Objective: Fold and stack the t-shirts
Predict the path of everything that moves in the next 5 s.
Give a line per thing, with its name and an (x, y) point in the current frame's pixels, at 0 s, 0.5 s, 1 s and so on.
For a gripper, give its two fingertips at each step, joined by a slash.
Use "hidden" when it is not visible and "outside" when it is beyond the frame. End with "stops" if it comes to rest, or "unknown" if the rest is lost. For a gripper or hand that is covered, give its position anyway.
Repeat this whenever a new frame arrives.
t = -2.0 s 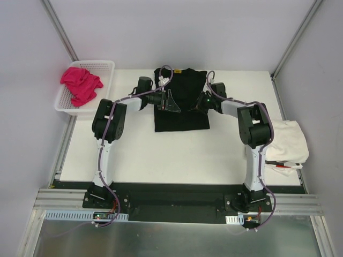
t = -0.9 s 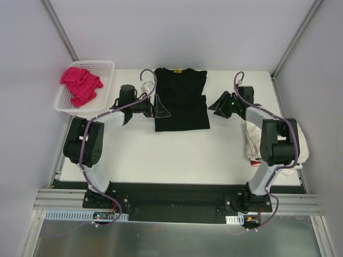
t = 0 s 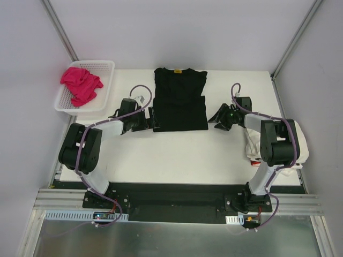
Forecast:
black t-shirt with blue daisy print: (180, 100) (180, 100) (180, 100) (180, 100) (180, 100) (179, 101) (177, 115) (182, 130) (181, 133) stops
robot's left gripper: (146, 128)/(160, 125) (151, 126)/(164, 124) (156, 127)/(168, 124) (162, 128)/(172, 125) (166, 129)/(171, 127) (168, 131)/(168, 131) (162, 146)/(163, 146) (156, 157)/(157, 157) (154, 160)/(154, 160) (147, 163)/(159, 160) (149, 163)/(160, 160)
robot's right gripper: (209, 121)/(215, 126) (208, 119)/(213, 124) (202, 121)/(207, 125) (196, 121)/(201, 125) (196, 123)/(199, 125) (197, 125)/(197, 125) (200, 139)/(200, 139) (206, 160)/(207, 160) (208, 164)/(210, 166) (209, 164)/(213, 166) (202, 159)/(209, 163)

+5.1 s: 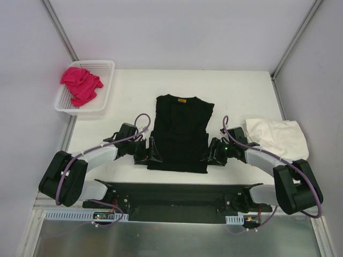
black t-shirt with blue daisy print: (181, 134) (181, 134) (181, 134) (181, 134) (181, 135) (181, 127) (182, 120) (181, 116) (181, 114) (181, 112) (182, 109)
robot's left gripper: (151, 163)/(161, 160) (151, 165)/(161, 162) (154, 165)/(162, 162) (158, 166)/(158, 165) (159, 163)/(160, 163) (162, 148)/(162, 148) (161, 132)/(161, 132) (159, 120)/(160, 120) (161, 107)/(161, 107) (164, 104)/(164, 104) (164, 101)/(164, 101)
robot's right gripper: (201, 160)/(208, 163) (200, 164)/(207, 167) (193, 163)/(198, 166) (197, 167)/(197, 167) (197, 166)/(197, 166) (195, 151)/(195, 151) (199, 134)/(199, 134) (199, 122)/(200, 122) (199, 113)/(200, 113) (199, 107)/(199, 107) (200, 102)/(200, 102)

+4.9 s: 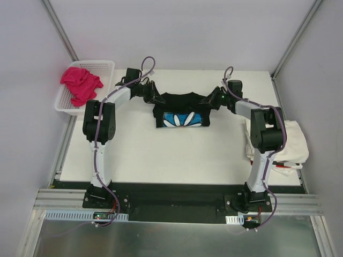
robot's left gripper: (165, 101)/(165, 101) (159, 101)/(167, 96) (155, 96)/(164, 90) (164, 82)/(175, 80) (175, 106)/(185, 103) (175, 100)/(183, 95) (169, 98)/(176, 93) (167, 98)/(175, 93) (163, 97)/(170, 91) (161, 88)/(168, 82) (173, 87)/(178, 82)
robot's right gripper: (200, 103)/(200, 103) (202, 96)/(203, 99) (209, 89)/(211, 91) (208, 90)/(208, 90) (188, 99)/(188, 99) (189, 84)/(189, 84) (189, 87)/(189, 87) (175, 96)/(175, 96) (195, 93)/(195, 93) (195, 87)/(195, 87) (177, 101)/(177, 101)

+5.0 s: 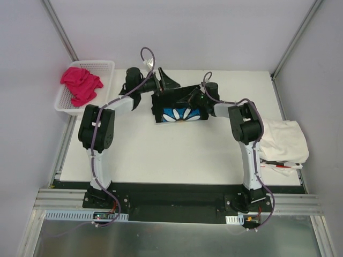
robot's left gripper: (173, 89)/(179, 84) (176, 105)/(179, 97) (175, 101)/(180, 95) (198, 98)/(203, 103) (190, 109)/(199, 115) (186, 113)/(195, 120) (186, 113)/(194, 120) (183, 113)/(192, 119) (182, 112)/(191, 118) stops
robot's right gripper: (178, 102)/(178, 102) (184, 101)/(184, 101) (206, 89)/(207, 93) (233, 109)/(239, 113) (243, 132)/(259, 139) (256, 143)/(273, 152) (250, 144)/(265, 154) (247, 146)/(262, 155) (246, 141)/(260, 151) (269, 113)/(285, 124) (289, 131)/(289, 131)

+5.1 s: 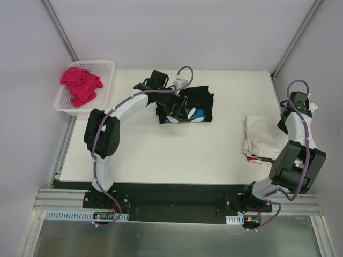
black t-shirt with blue daisy print: (185, 105) (185, 105) (185, 105) (183, 104) (181, 103) (181, 103) (181, 103) (180, 104) (164, 123) (162, 130) (161, 133)
stack of folded shirts with white top: (274, 143) (268, 143) (252, 141) (234, 137) (228, 134) stops
robot's left gripper: (181, 113)/(189, 119) (168, 97)/(178, 100) (154, 80)/(165, 83) (155, 84)/(165, 86) (155, 85)/(166, 87) (153, 90)/(164, 90) (143, 76)/(155, 78) (140, 78)/(153, 79) (136, 81)/(149, 81) (135, 88)/(148, 88) (145, 109)/(158, 109)
robot's right gripper: (288, 133)/(288, 133) (267, 139)/(267, 139) (247, 141)/(247, 141) (223, 132)/(223, 132) (224, 126)/(228, 127) (193, 109)/(199, 110) (187, 107)/(187, 107) (183, 115)/(183, 115) (160, 134)/(160, 134) (169, 133)/(171, 133) (186, 141)/(195, 141)

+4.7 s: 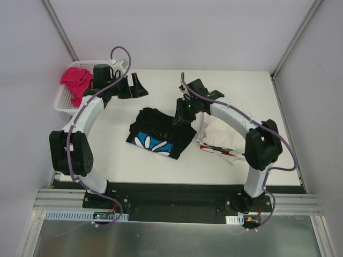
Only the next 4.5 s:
black t-shirt with blue daisy print: (161, 133) (161, 133) (161, 133) (161, 133) (158, 131) (154, 130) stops
robot's left gripper: (136, 93)/(149, 92) (143, 113)/(156, 113) (133, 103)/(148, 102) (129, 111)/(144, 109) (135, 122)/(147, 119) (138, 125)/(150, 122) (120, 119)/(136, 117) (122, 123)/(138, 121) (132, 122)/(145, 118) (138, 122)/(149, 117)
robot's right gripper: (174, 124)/(177, 125) (191, 152)/(202, 151) (186, 150)/(196, 150) (180, 149)/(190, 149) (174, 143)/(183, 144) (169, 138)/(179, 139) (170, 137)/(179, 139) (172, 134)/(181, 137) stops

